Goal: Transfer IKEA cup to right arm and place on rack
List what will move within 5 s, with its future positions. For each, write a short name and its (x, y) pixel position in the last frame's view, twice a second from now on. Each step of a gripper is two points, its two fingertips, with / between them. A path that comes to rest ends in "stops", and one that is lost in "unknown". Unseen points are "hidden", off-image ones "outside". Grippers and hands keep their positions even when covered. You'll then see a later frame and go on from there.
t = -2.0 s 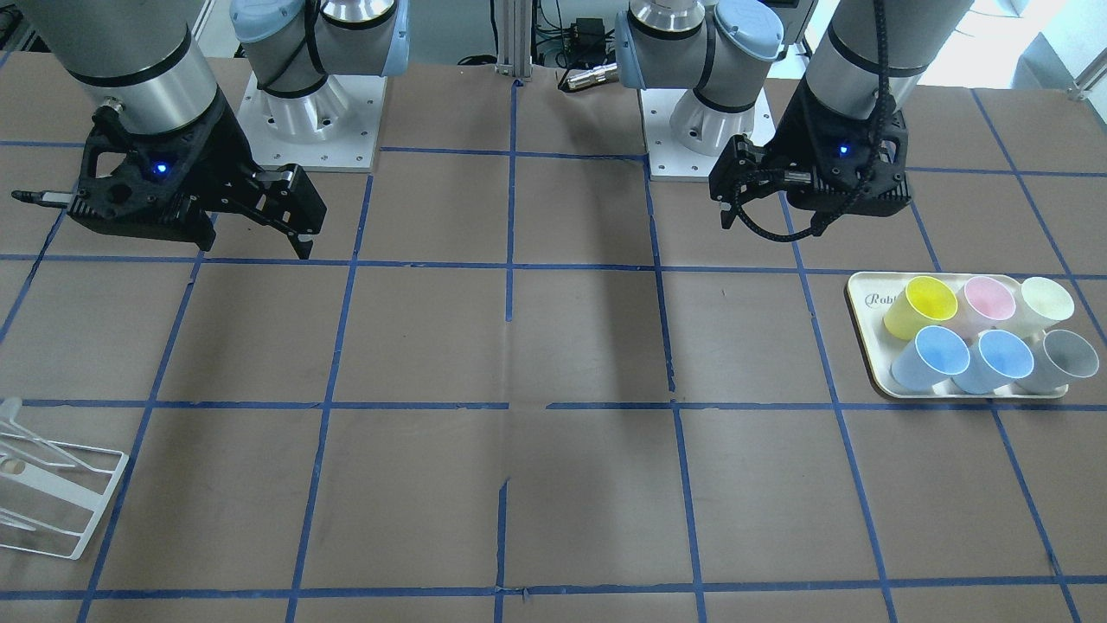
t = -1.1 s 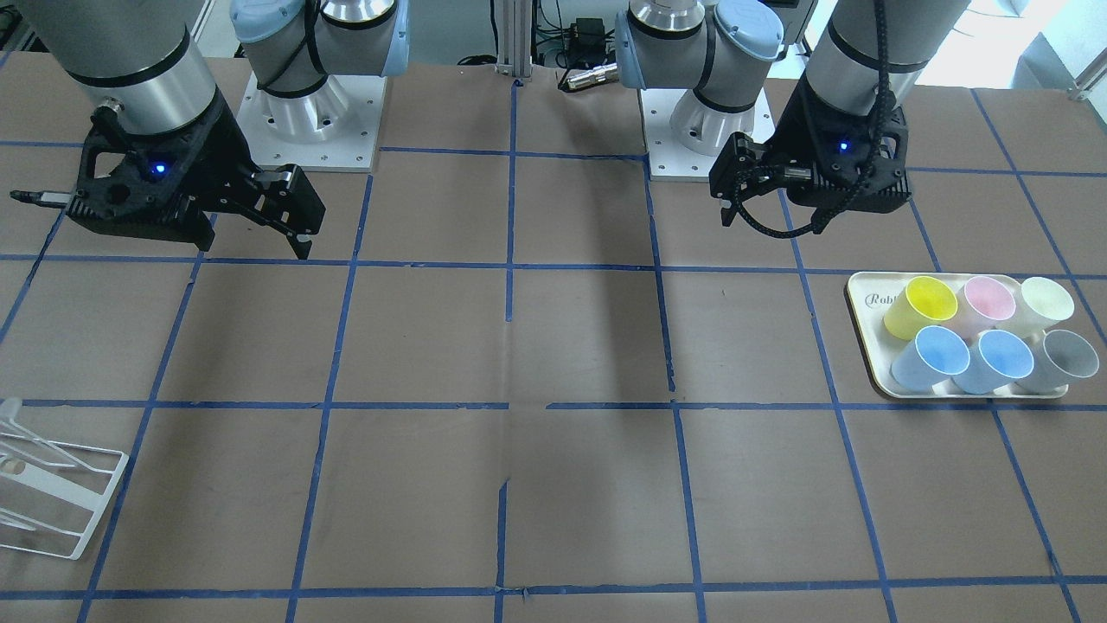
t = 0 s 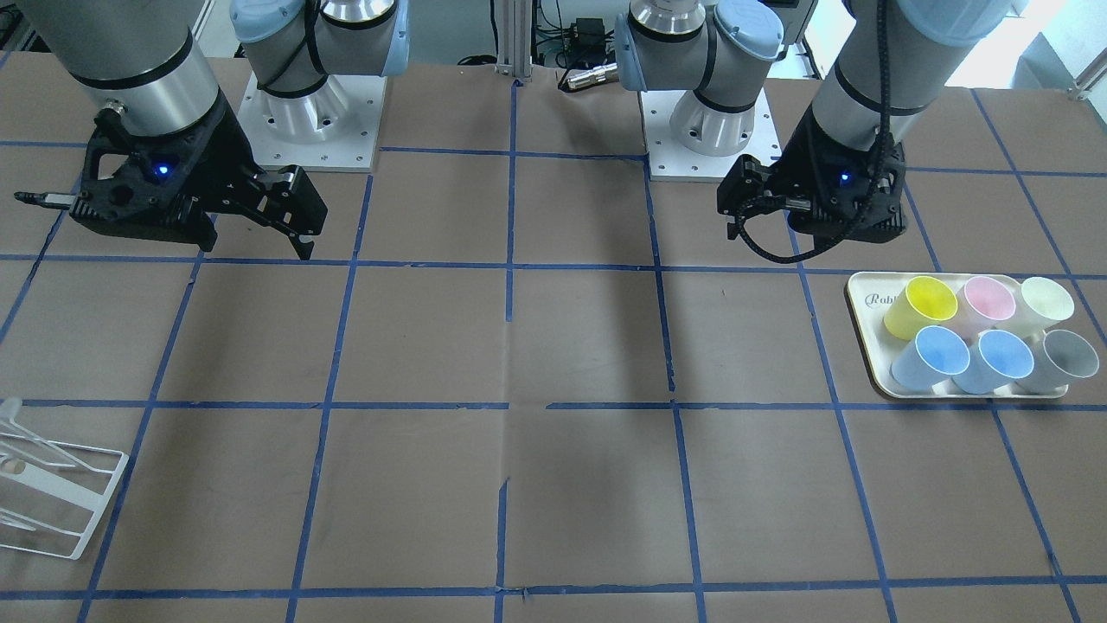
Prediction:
robot's left gripper: (812, 245)/(734, 235) (868, 259)/(790, 245) (942, 281)/(865, 257) (999, 320)/(928, 285) (1020, 351)/(963, 316) (1008, 377)/(958, 342) (995, 390)/(950, 357) (985, 391)/(942, 358) (972, 393)/(932, 361) (955, 389)/(931, 369) (945, 377)/(944, 375)

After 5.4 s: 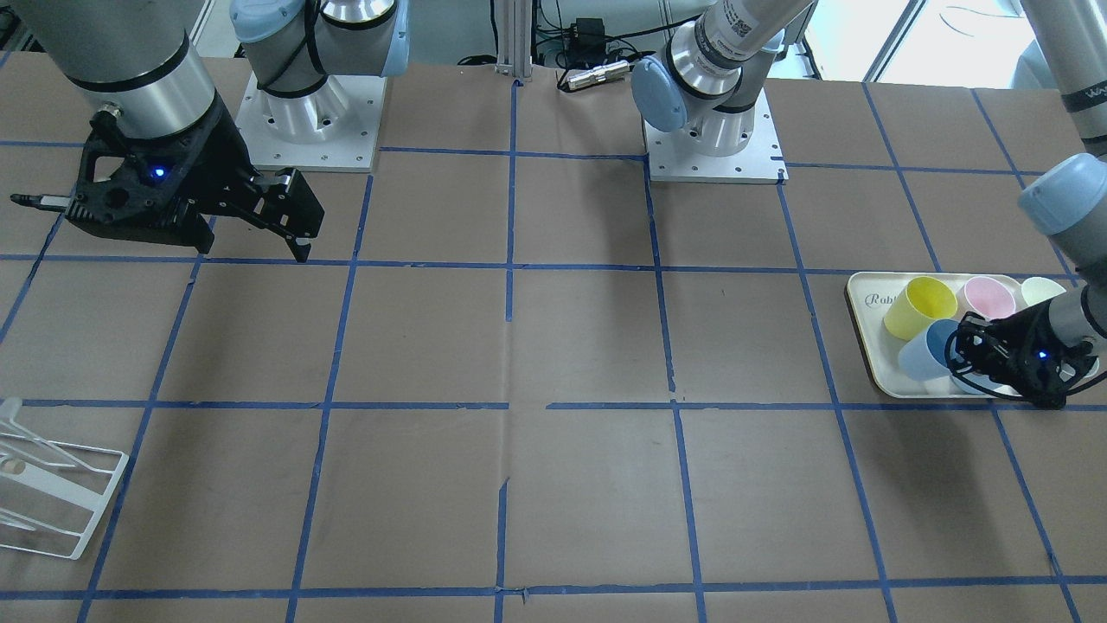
light blue cup: (932, 351) (920, 351) (840, 331) (712, 296) (603, 268) (529, 253) (454, 237) (394, 223) (376, 214) (368, 209) (368, 209)
robot's left gripper: (951, 370)/(950, 369) (962, 368)/(960, 367) (870, 367)/(869, 366) (719, 318)/(718, 318) (596, 272)/(595, 271) (492, 254)/(491, 253) (442, 253)/(442, 252) (400, 227)/(400, 226) (380, 216)/(379, 216) stops
robot's right gripper: (301, 254)/(213, 246) (301, 254)/(212, 246) (301, 254)/(212, 246) (286, 255)/(196, 251) (226, 247)/(140, 250) (151, 207)/(103, 227) (120, 150)/(122, 197) (138, 153)/(167, 209) (225, 166)/(255, 223) (282, 161)/(307, 221) (321, 163)/(339, 225)

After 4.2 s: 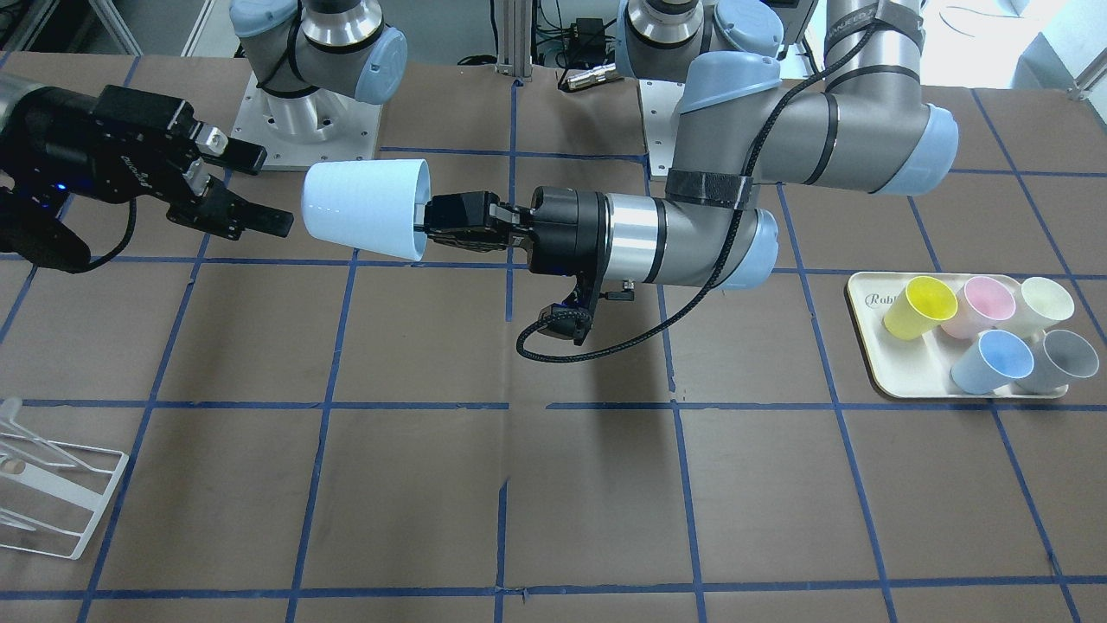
light blue cup: (368, 209) (368, 209) (368, 209) (369, 209) (350, 216) (318, 226) (261, 252) (162, 306) (64, 360) (20, 396) (23, 416)
robot's left gripper: (377, 214)/(376, 214) (377, 215)/(376, 214) (378, 216)/(378, 216) (379, 216)/(379, 215) (379, 216)/(378, 214) (406, 228)/(400, 219) (519, 265)/(515, 259) (631, 311)/(602, 308) (728, 329)/(674, 333) (801, 293)/(732, 301) (797, 242)/(722, 248)
robot's right gripper: (265, 162)/(291, 221) (295, 162)/(317, 224) (329, 164)/(347, 226) (344, 176)/(355, 222) (336, 180)/(348, 224) (315, 185)/(328, 231) (244, 224)/(245, 262) (153, 293)/(112, 313) (30, 345)/outside outside (13, 411)/outside

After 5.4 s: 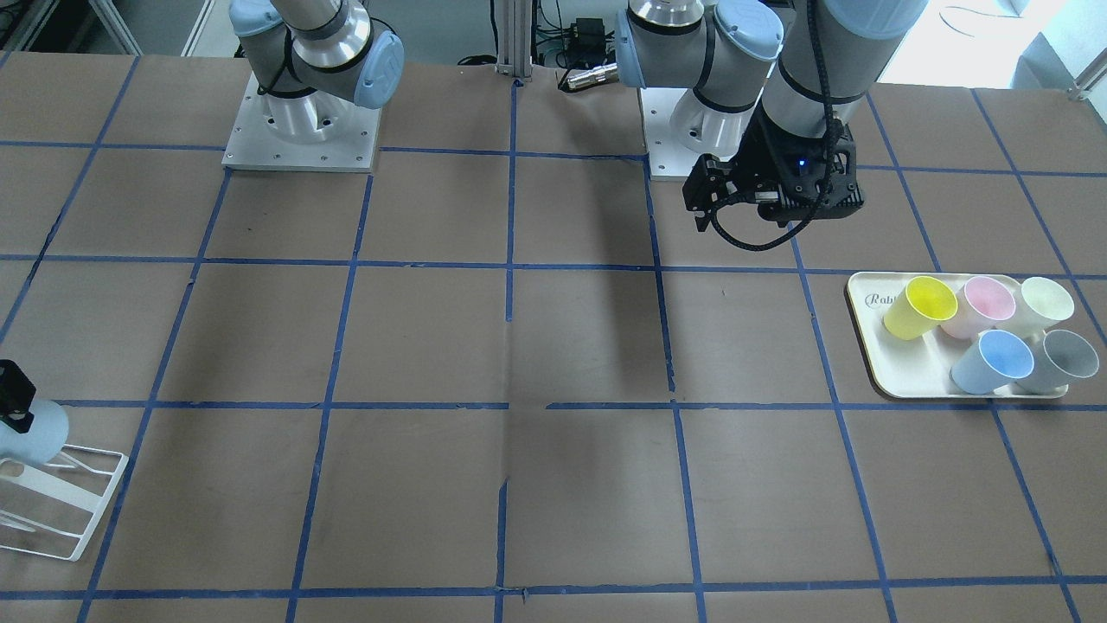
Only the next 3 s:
robot's left gripper: (776, 225)/(703, 228) (770, 211)/(698, 212) (782, 219)/(708, 217) (808, 243)/(732, 244) (818, 249)/(741, 252) stops
robot's right gripper: (19, 426)/outside (16, 420)/outside (26, 313)/outside (75, 207)/outside (176, 206)/(81, 209) (282, 226)/(185, 230) (292, 228)/(195, 233)

